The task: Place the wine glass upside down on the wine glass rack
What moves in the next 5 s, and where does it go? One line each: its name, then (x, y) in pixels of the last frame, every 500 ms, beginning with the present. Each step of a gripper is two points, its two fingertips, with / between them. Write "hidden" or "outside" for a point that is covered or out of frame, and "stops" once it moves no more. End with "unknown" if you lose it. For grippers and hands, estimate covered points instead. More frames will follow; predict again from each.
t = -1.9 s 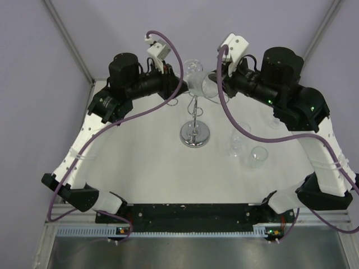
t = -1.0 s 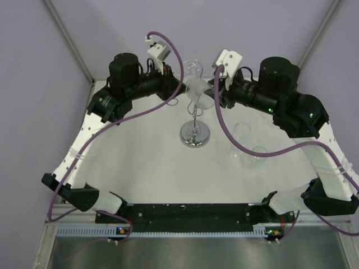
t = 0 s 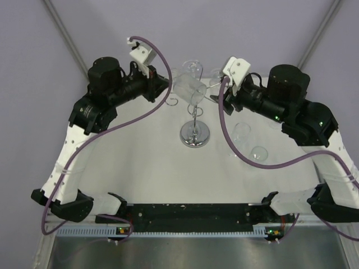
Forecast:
clear ribbed wine glass: (186, 87) (174, 88) (162, 89) (150, 90) (159, 92) (175, 90) (176, 89) (177, 87) (178, 86) stops
robot's left gripper: (169, 80)/(170, 81) (124, 73)/(126, 73) (118, 80)/(119, 81) (130, 78)/(131, 79) (145, 82)/(145, 83) (153, 84)/(154, 86) (158, 82)/(158, 83) (162, 82)/(163, 83) (166, 80)/(166, 81) (168, 79)/(168, 80) (171, 77)/(171, 78)
robot's right gripper: (210, 95)/(220, 79) (216, 94)/(226, 79) (219, 93)/(230, 78) (218, 95)/(229, 80) (219, 96)/(230, 81) (221, 97)/(232, 82) stops

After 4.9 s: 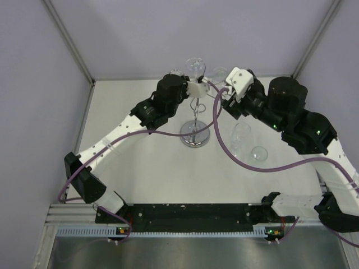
robot's left gripper: (170, 77)/(171, 78) (171, 76)/(171, 78) (175, 75)/(175, 76) (172, 79)/(172, 80) (168, 80)/(168, 81) (167, 79)/(167, 81) (169, 78)/(169, 79) (172, 73)/(172, 74) (171, 67)/(171, 69) (168, 66)/(168, 67) (167, 66)/(167, 68)

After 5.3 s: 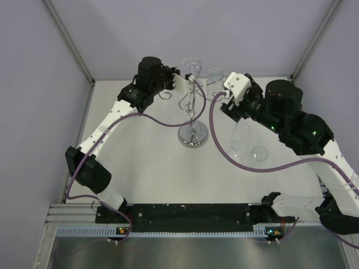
clear ribbed wine glass: (176, 81) (175, 81) (174, 81) (173, 81) (173, 81) (170, 80) (169, 80) (168, 81) (169, 80) (170, 80) (172, 80)
chrome wine glass rack: (192, 110) (192, 110) (191, 110) (191, 110) (191, 110) (192, 107) (192, 106) (192, 104) (193, 101) stops
clear smooth wine glass: (191, 72) (191, 72) (190, 72) (189, 72) (188, 72) (185, 70) (182, 69) (179, 68) stops
clear slender wine glass: (214, 81) (214, 81) (213, 81) (212, 81) (213, 80) (211, 76) (209, 74) (205, 71) (203, 68) (202, 65) (206, 66)
robot's left gripper: (166, 67)/(166, 68) (166, 67)/(166, 69) (164, 66)/(164, 68) (163, 67)/(163, 68) (163, 67)/(163, 69) (160, 68)/(161, 69) (159, 68)/(160, 70) (157, 69)/(157, 70) (154, 69)/(154, 70) (158, 68)/(158, 70) (160, 67)/(160, 69)

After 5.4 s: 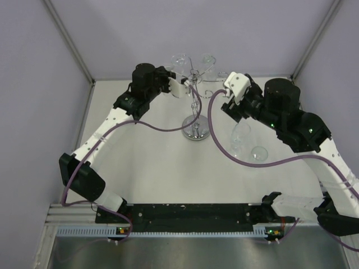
robot's right gripper: (224, 103)/(234, 88) (222, 101)/(233, 87) (210, 83)/(224, 71) (198, 81)/(211, 70) (189, 80)/(200, 70) (190, 80)/(192, 78) stops

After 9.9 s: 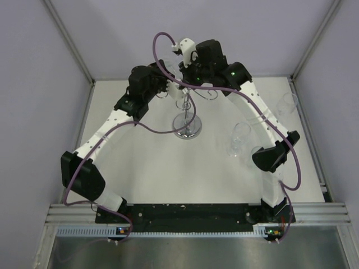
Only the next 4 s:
clear ribbed wine glass: (170, 75) (173, 71) (176, 70) (175, 69) (174, 69) (173, 70) (172, 72) (170, 113) (167, 160)
chrome wine glass rack: (187, 104) (189, 103) (190, 101) (190, 101) (189, 101) (188, 102) (187, 103) (191, 103) (194, 103)
clear smooth wine glass: (177, 68) (181, 66) (184, 64) (184, 65) (183, 65) (182, 66) (181, 67) (188, 69) (195, 72)
robot's left gripper: (159, 60)/(159, 61) (164, 55)/(164, 56) (166, 53)/(166, 54) (164, 56)/(164, 57) (165, 54)/(165, 55) (165, 53)/(165, 54) (160, 54)/(160, 55) (129, 46)/(129, 46) (126, 62)/(126, 62)
robot's right gripper: (185, 80)/(185, 80) (188, 77)/(189, 77) (189, 77)/(189, 77) (188, 78)/(188, 77) (187, 78)/(188, 77) (188, 78)/(188, 77) (185, 79)/(186, 79) (197, 79)/(198, 78) (197, 81)/(198, 80)

